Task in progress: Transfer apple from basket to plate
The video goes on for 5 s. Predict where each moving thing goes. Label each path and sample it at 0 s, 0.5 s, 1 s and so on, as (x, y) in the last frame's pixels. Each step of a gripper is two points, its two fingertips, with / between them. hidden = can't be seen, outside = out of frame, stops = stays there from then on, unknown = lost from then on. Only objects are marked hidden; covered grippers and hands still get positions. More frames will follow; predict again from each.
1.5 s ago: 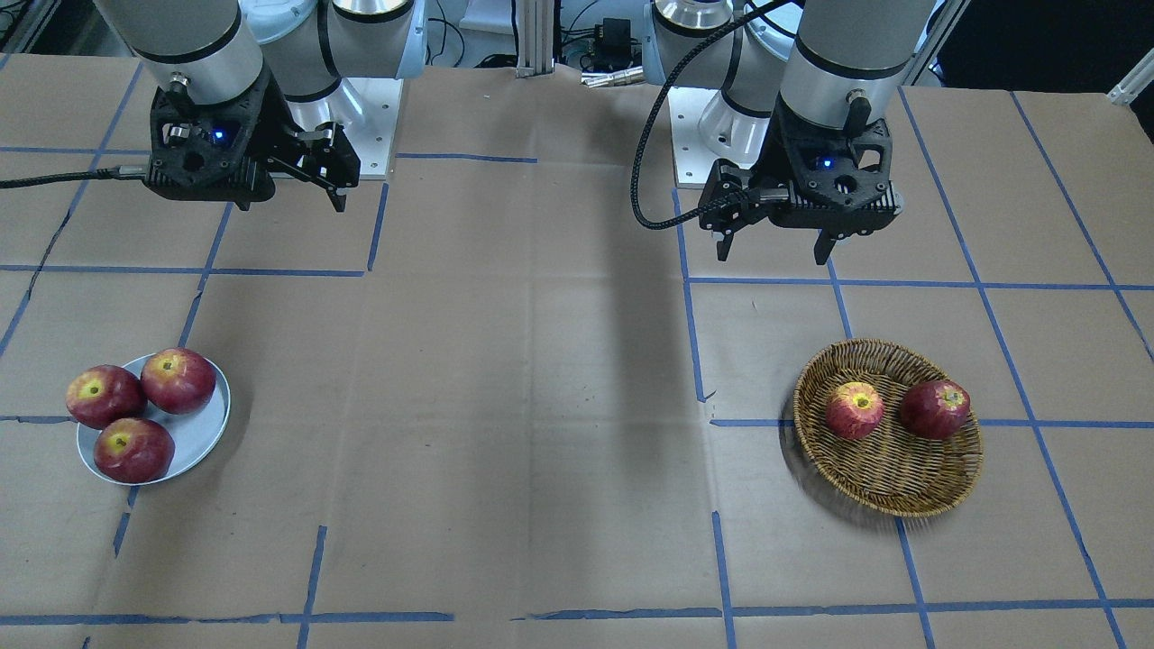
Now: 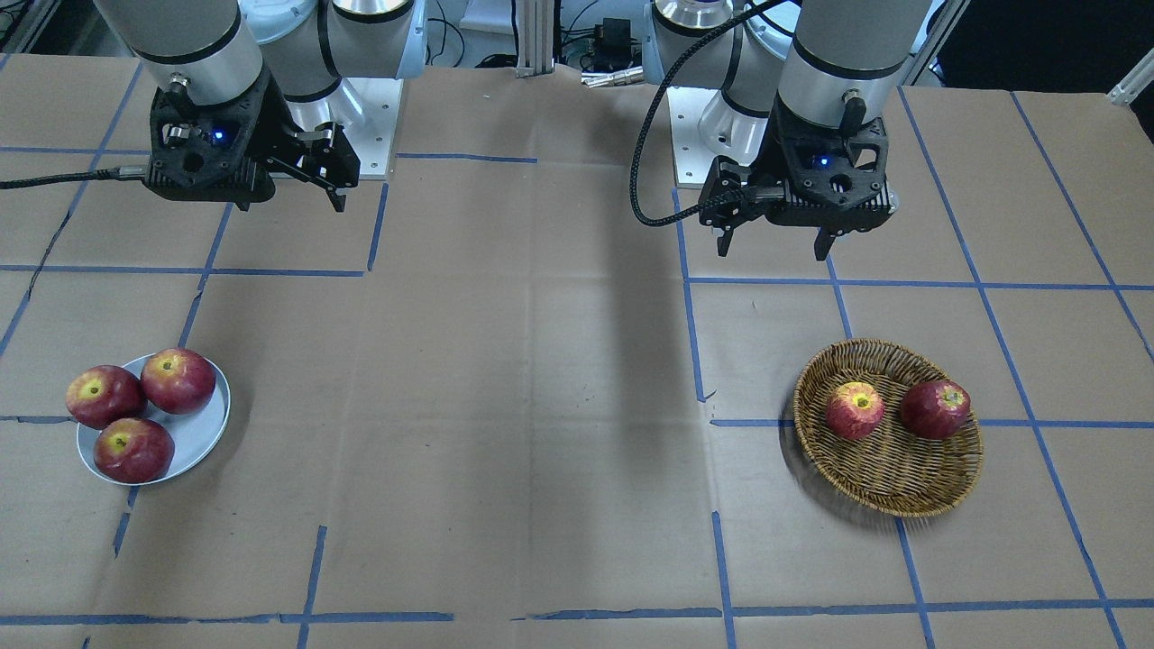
red-yellow apple: (855, 409) (855, 409) (855, 409) (855, 409) (855, 409) (855, 409) (856, 410) (858, 412) (805, 400) (686, 398) (539, 407)
robot's left gripper: (813, 255)/(725, 251) (826, 258)/(736, 255) (861, 313)/(780, 308) (894, 375)/(823, 362) (900, 419)/(834, 400) (887, 427)/(825, 407) (880, 429)/(819, 409) (871, 432)/(826, 417) (842, 416)/(803, 409) (680, 403)/(641, 402) (560, 417)/(523, 416)

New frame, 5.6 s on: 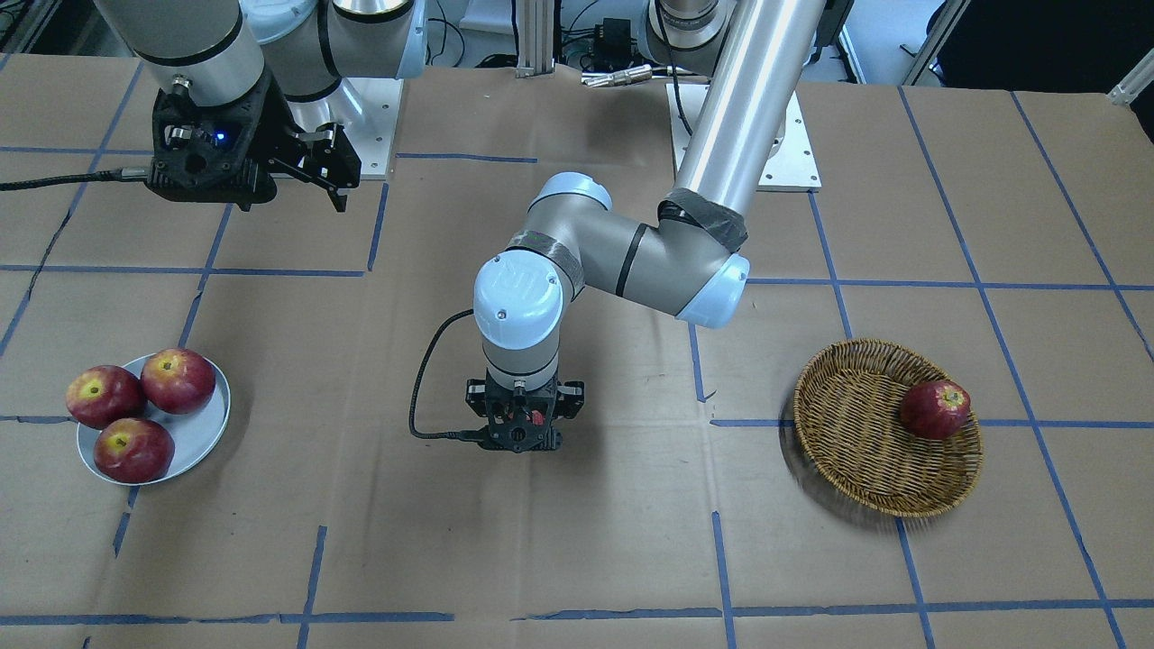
robot's left gripper: (546, 420)/(511, 419) (540, 422)/(504, 421) (552, 420)/(490, 417) (586, 401)/(509, 396) (751, 296)/(664, 281) (812, 218)/(722, 205) (817, 215)/(728, 204) (804, 226)/(718, 215) (800, 229)/(716, 219) stops
robot's right gripper: (339, 205)/(253, 203) (339, 205)/(253, 203) (339, 205)/(253, 204) (339, 205)/(253, 204) (339, 205)/(253, 205) (339, 205)/(253, 205) (339, 205)/(253, 203) (413, 253)/(328, 250) (522, 337)/(444, 333) (552, 385)/(481, 381) (555, 406)/(489, 403)

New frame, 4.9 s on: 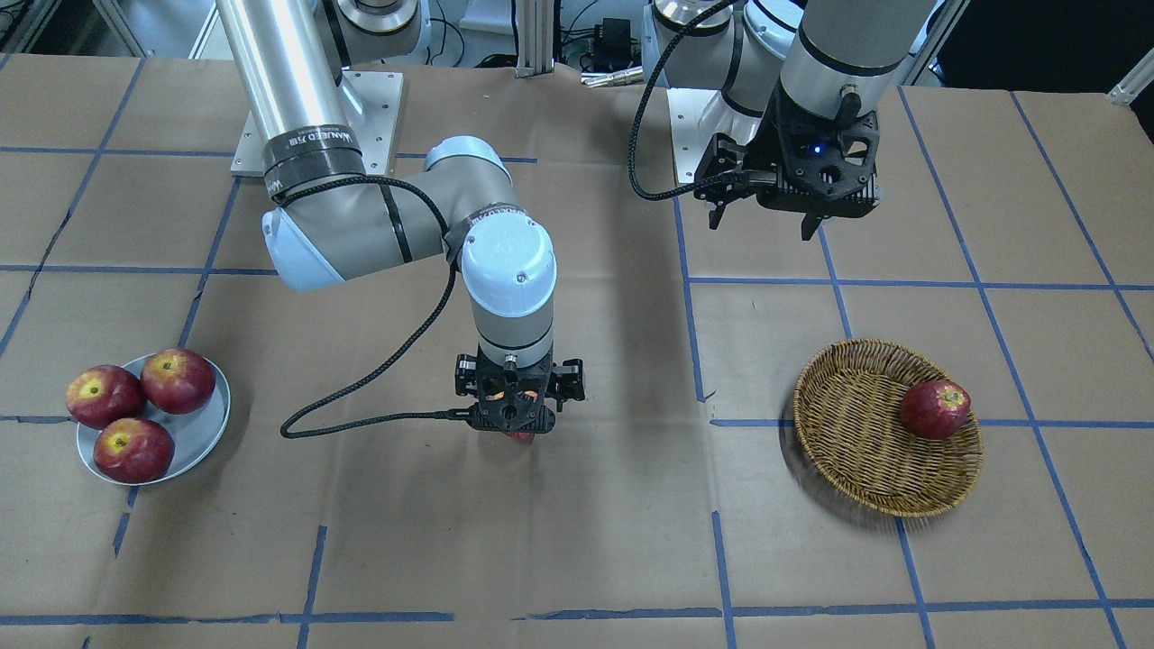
red-yellow apple: (517, 409) (517, 409) (407, 396) (283, 381) (165, 368) (122, 371) (100, 376) (107, 382) (116, 389) stops
robot's left gripper: (799, 235)/(716, 224) (807, 243)/(723, 230) (822, 245)/(736, 235) (809, 244)/(724, 232) (805, 231)/(719, 218) (784, 221)/(700, 206) (780, 217)/(697, 202) stops
robot's right gripper: (555, 402)/(488, 399) (552, 410)/(487, 407) (531, 418)/(492, 415) (420, 391)/(375, 390) (209, 369)/(160, 373) (125, 362)/(80, 368) (136, 370)/(93, 377) (136, 378)/(93, 384) (148, 379)/(88, 389) (129, 368)/(44, 382) (192, 274)/(99, 284)

